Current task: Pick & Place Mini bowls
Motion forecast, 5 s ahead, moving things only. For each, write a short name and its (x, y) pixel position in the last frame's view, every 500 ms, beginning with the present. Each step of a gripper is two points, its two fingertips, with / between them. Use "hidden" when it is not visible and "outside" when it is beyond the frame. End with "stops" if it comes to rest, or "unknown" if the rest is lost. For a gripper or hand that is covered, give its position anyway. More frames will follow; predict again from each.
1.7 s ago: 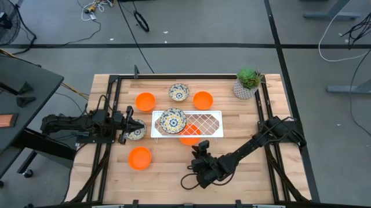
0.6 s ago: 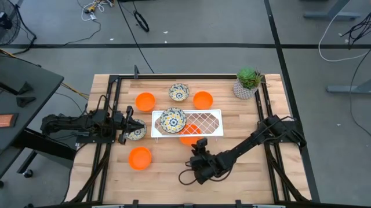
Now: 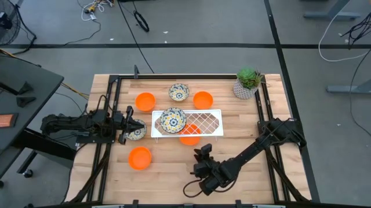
robot's right gripper: (194, 154)/(194, 149) (195, 160)/(195, 155) (191, 163)/(191, 158) (188, 159)/(188, 154) (186, 156)/(188, 151) (187, 156)/(188, 151) (192, 150)/(193, 145) stops

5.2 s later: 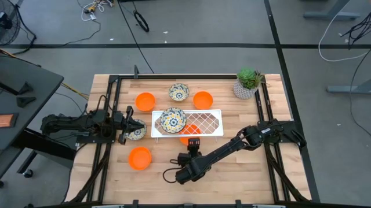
orange bowl: (190, 135) (190, 137) (191, 138) (191, 138) (191, 138) (192, 146) (192, 158) (196, 159) (206, 145) (211, 128) (210, 124)
robot's right gripper: (191, 149)/(191, 144) (191, 149)/(191, 146) (191, 148)/(191, 147) (192, 149)/(192, 148) (192, 149)/(192, 149) (194, 155)/(194, 155) (195, 172)/(195, 172) (201, 172)/(201, 172) (215, 157)/(215, 157) (219, 135)/(219, 135) (217, 124)/(217, 124)

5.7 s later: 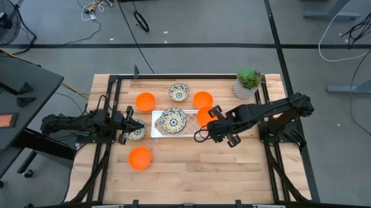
robot's right gripper: (217, 127)/(217, 127) (216, 130)/(216, 130) (216, 130)/(216, 130) (215, 131)/(215, 131) (217, 133)/(214, 129) (221, 129)/(218, 122) (221, 117)/(220, 109) (219, 105)/(219, 98) (215, 94)/(217, 87) (213, 87)/(217, 81) (216, 81)/(220, 76)

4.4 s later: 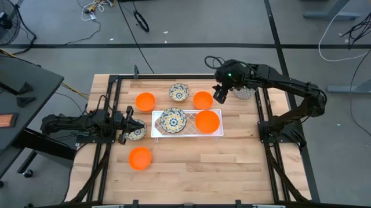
robot's right gripper: (213, 88)/(216, 81) (215, 84)/(219, 78) (216, 77)/(220, 72) (213, 86)/(217, 82) (214, 95)/(217, 91) (212, 96)/(216, 92) (210, 95)/(216, 92) (207, 101)/(212, 100) (209, 100)/(215, 100) (210, 96)/(215, 96) (210, 95)/(215, 95)

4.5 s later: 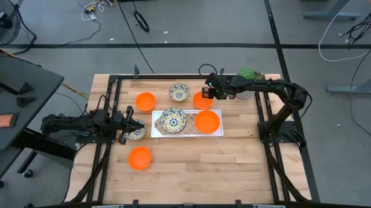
orange bowl: (203, 101) (203, 101) (203, 101) (203, 101) (203, 101) (203, 101) (203, 101) (203, 102) (203, 102) (204, 99) (208, 94)
robot's right gripper: (210, 96)/(215, 96) (210, 95)/(215, 95) (211, 97)/(217, 97) (209, 98)/(214, 97) (209, 100)/(214, 100) (209, 100)/(214, 100) (211, 101)/(213, 101) (212, 101)/(212, 101) (212, 101)/(212, 101) (213, 97)/(213, 97) (217, 89)/(217, 89)

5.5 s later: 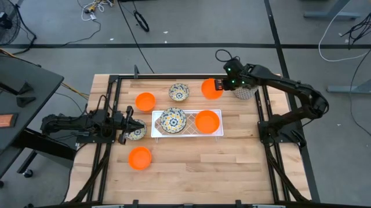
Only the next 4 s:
orange bowl: (212, 89) (214, 86) (212, 93) (212, 106) (213, 113) (212, 117) (209, 119) stops
robot's right gripper: (222, 87)/(222, 87) (223, 81)/(223, 81) (221, 87)/(221, 87) (219, 98)/(219, 98) (218, 104)/(218, 104) (217, 108)/(217, 108) (215, 109)/(215, 109) stops

